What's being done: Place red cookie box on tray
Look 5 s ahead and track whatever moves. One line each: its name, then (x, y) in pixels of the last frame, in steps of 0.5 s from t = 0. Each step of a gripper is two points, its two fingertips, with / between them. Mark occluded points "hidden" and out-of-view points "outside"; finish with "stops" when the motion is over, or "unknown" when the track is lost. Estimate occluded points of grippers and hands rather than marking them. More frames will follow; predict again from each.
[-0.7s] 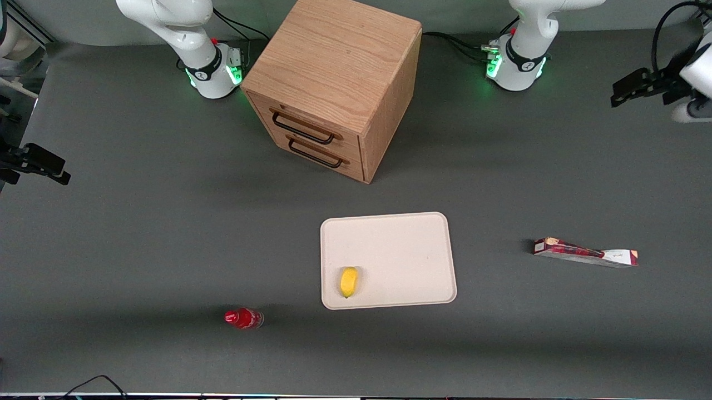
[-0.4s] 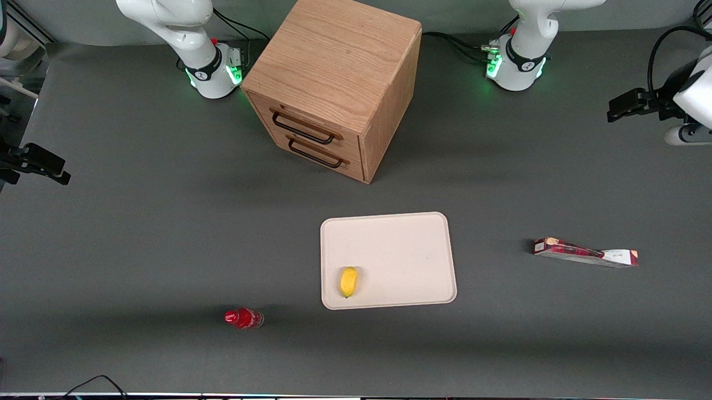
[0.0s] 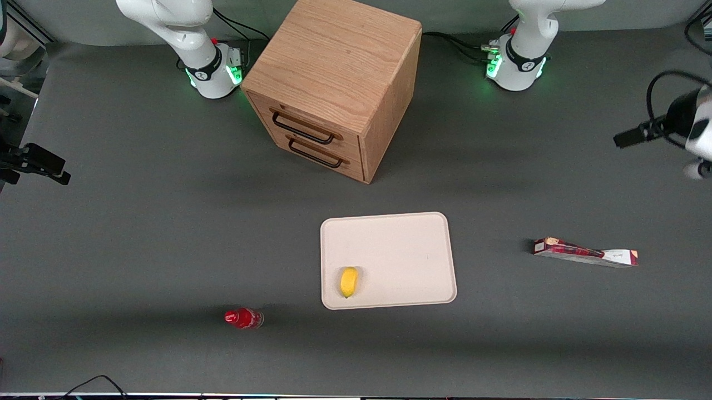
red cookie box: (585, 252) (585, 252) (585, 252) (585, 251) (559, 245) (521, 236) (474, 233) (434, 244) (433, 251) stops
right gripper: (617, 146)/(614, 138) (621, 227)/(616, 212) (602, 267)/(602, 243) (588, 263)/(591, 246) (558, 253)/(564, 242) (519, 244)/(529, 235) (469, 240)/(482, 233) (428, 248)/(439, 243) (454, 234)/(464, 228) (523, 183)/(530, 173) (593, 133)/(595, 118)

